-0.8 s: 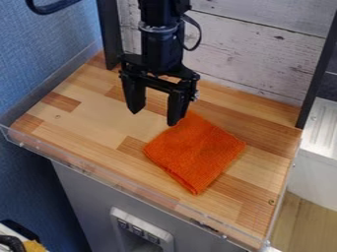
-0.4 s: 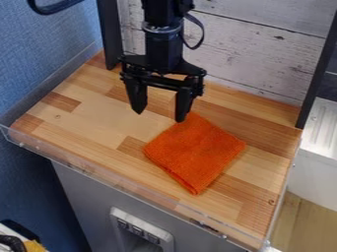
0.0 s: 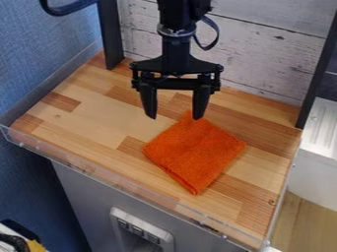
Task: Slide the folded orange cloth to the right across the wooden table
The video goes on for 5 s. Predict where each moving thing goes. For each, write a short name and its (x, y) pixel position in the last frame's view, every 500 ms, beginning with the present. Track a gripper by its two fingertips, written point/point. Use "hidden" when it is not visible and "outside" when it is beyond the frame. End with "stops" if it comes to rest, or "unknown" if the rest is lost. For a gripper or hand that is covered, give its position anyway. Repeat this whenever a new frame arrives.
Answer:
folded orange cloth: (194, 151) (194, 151) (194, 151) (194, 151) (194, 151) (194, 151) (193, 151) (194, 147) (209, 145) (221, 143) (229, 141)
black robot gripper: (153, 118)/(197, 119) (163, 119)/(206, 115) (177, 124)/(213, 117) (197, 134)/(214, 130) (208, 144)/(214, 143) (206, 154)/(212, 153) (200, 157)/(205, 155) (210, 151)/(215, 151) (228, 150)/(234, 152) (241, 145)/(247, 146) (249, 142)/(255, 143)

